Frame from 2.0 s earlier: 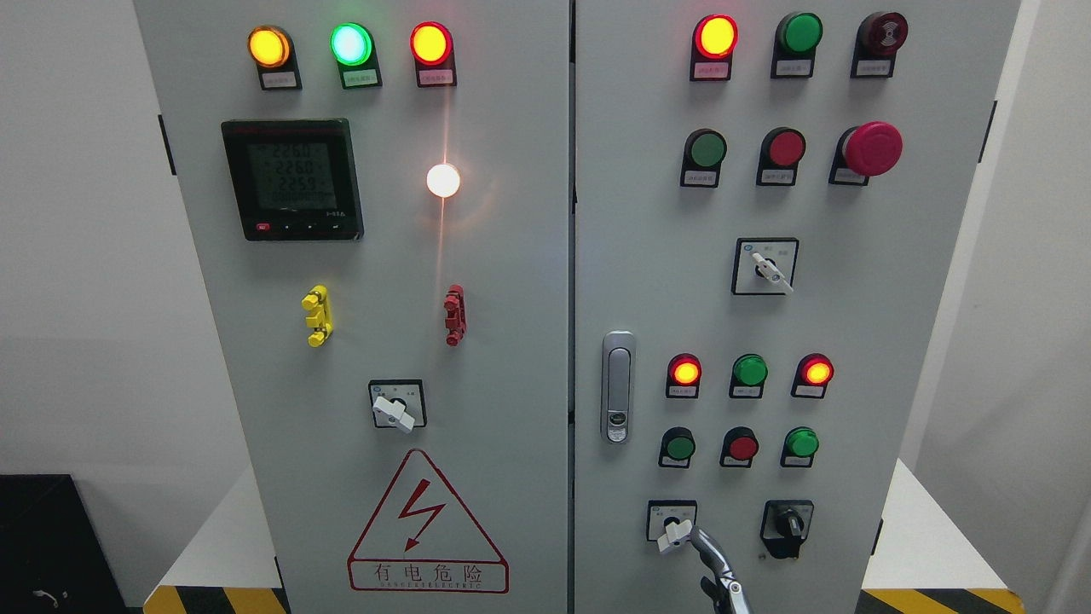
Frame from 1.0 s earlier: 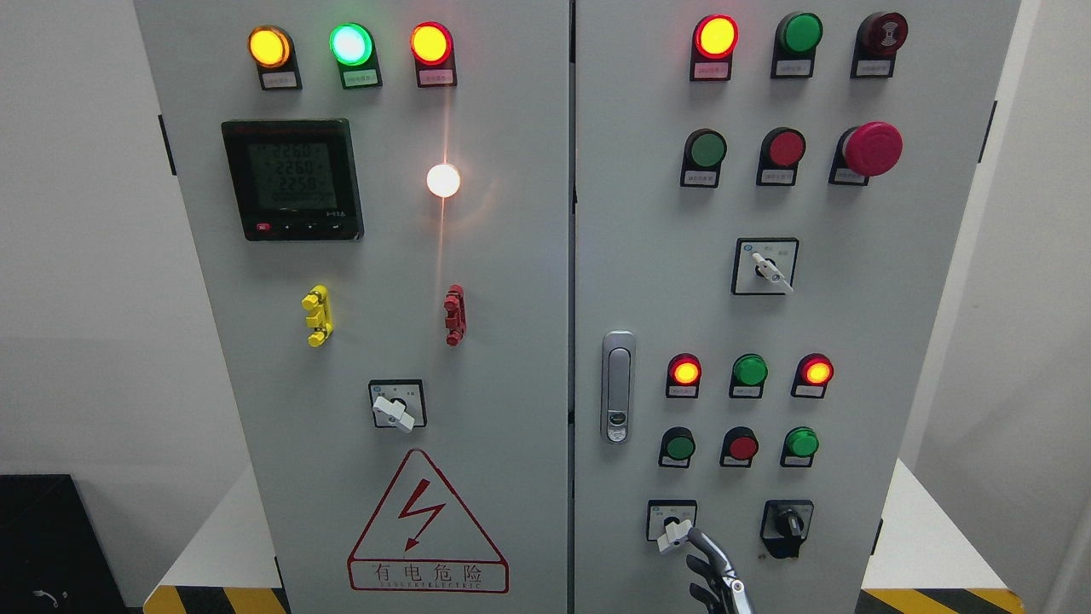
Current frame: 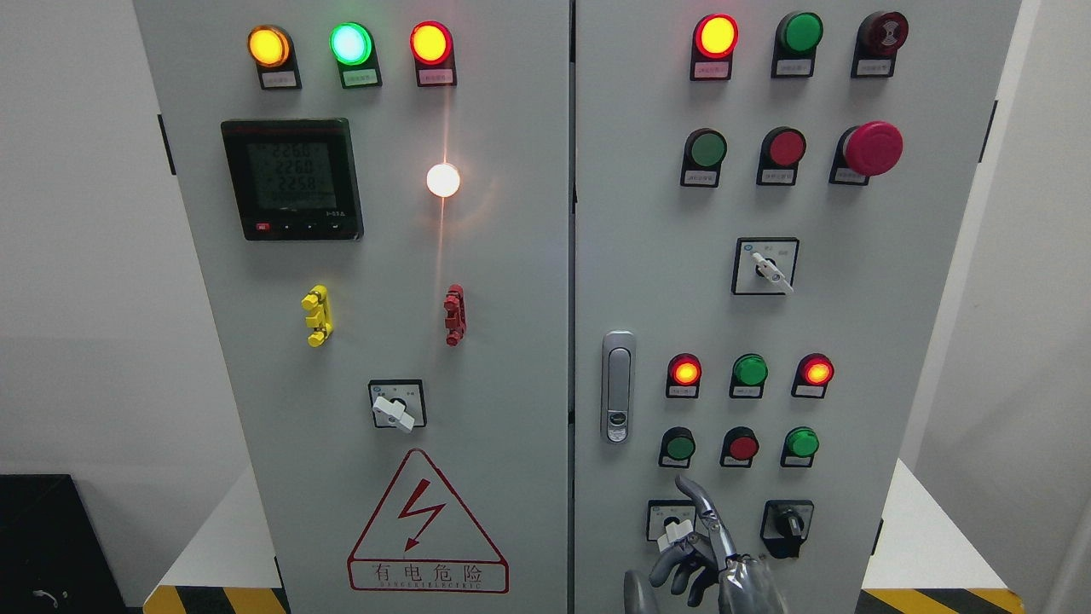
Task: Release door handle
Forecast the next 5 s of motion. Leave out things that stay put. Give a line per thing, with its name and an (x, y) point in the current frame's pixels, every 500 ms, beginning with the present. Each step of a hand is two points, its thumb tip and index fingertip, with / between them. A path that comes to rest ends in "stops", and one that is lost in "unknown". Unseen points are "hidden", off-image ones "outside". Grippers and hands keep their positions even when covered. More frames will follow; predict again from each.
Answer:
right robot hand: (631, 573)/(678, 479) (625, 548)/(674, 450) (617, 531)/(665, 434) (609, 522)/(653, 426) (602, 517)/(641, 423) (596, 514)/(631, 421) (591, 512)/(621, 420) (588, 509)/(617, 417) stops

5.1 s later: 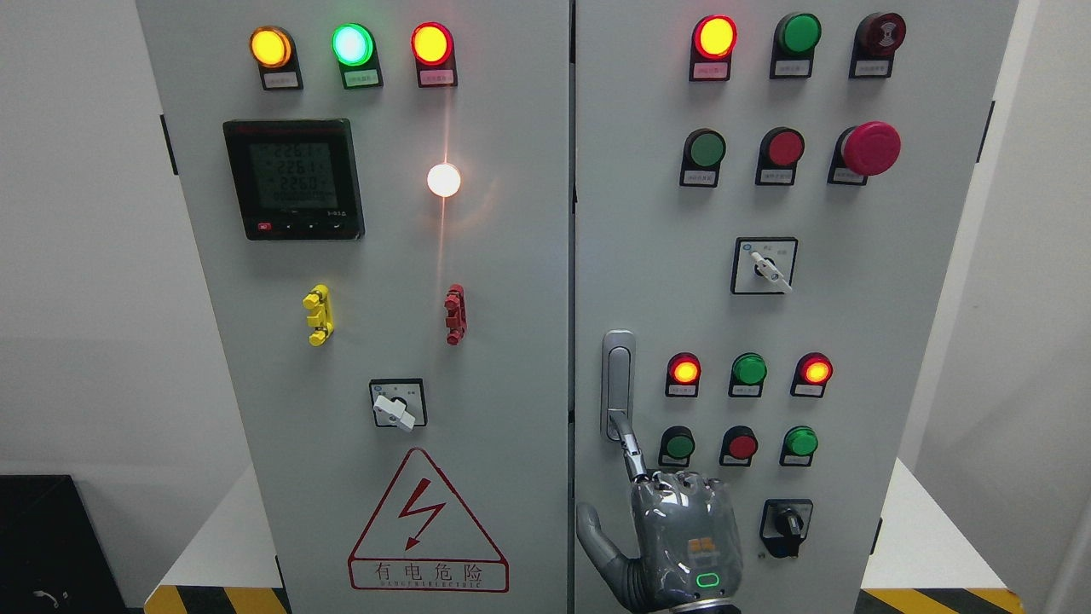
robot's right hand: (616, 515) (619, 516) (620, 517) (616, 519) (615, 520) (613, 522) (613, 524) (614, 528) (615, 531) stops

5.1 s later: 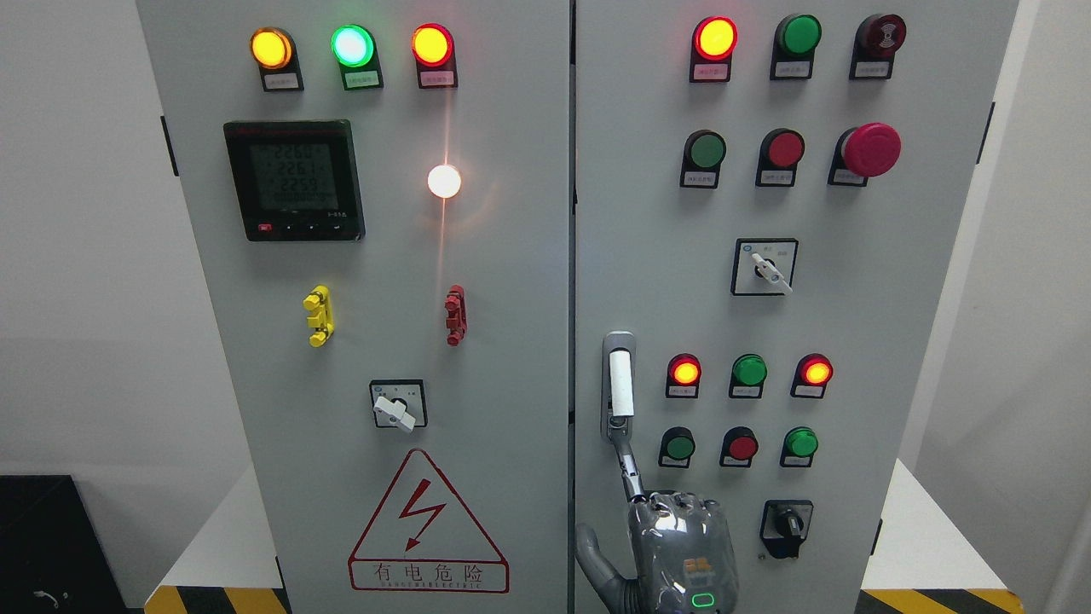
right robot hand: (583, 527)/(617, 426) (583, 527)/(617, 426) (583, 526)/(617, 426) (583, 521)/(618, 428) (585, 526)/(619, 450) (587, 532)/(619, 478) (589, 539)/(619, 506) (591, 545)/(629, 540) (586, 553)/(644, 569) (579, 534)/(648, 550) (582, 500)/(649, 518)

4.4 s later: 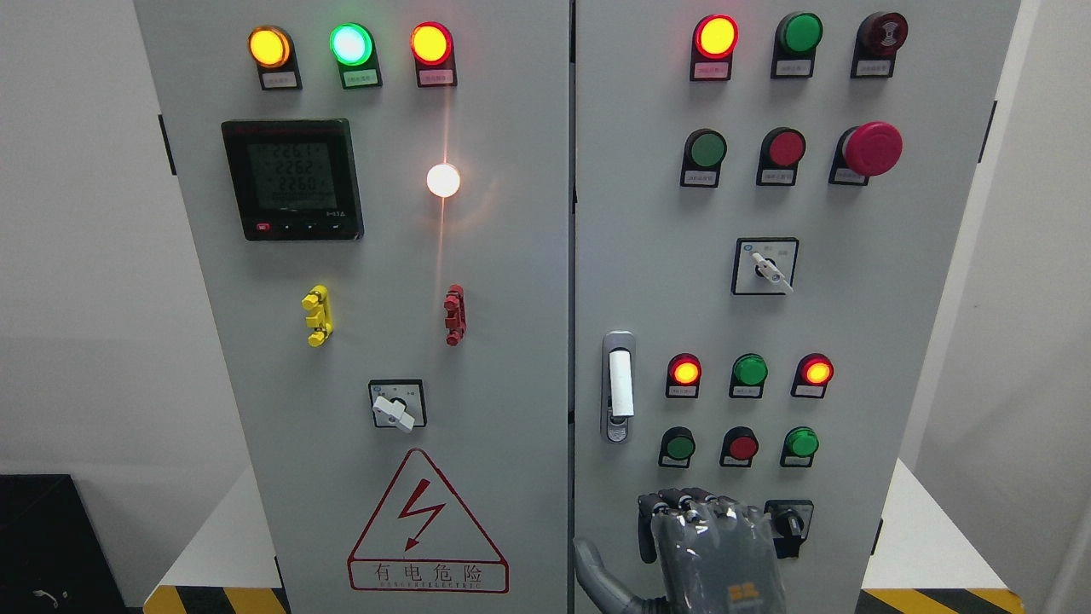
right robot hand: (578, 541)/(648, 556) (582, 507)/(649, 524) (585, 475)/(650, 494) (588, 454)/(653, 473) (590, 438)/(654, 457) (592, 426)/(653, 447) (595, 419)/(655, 441) (599, 413)/(657, 438) stops

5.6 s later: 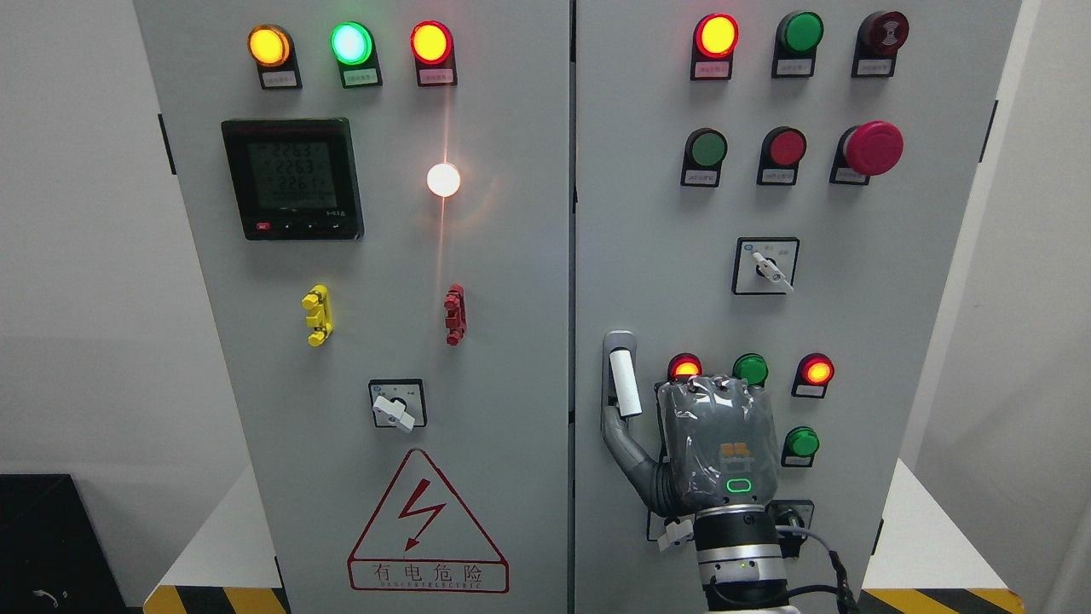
right robot hand: (609, 408)/(666, 435) (612, 406)/(670, 434) (616, 405)/(674, 434) (619, 404)/(677, 433) (622, 404)/(680, 432) (625, 404)/(683, 431) (627, 404)/(685, 430) (628, 406)/(686, 430) (631, 404)/(688, 429) (634, 400)/(692, 428) (638, 397)/(695, 427)

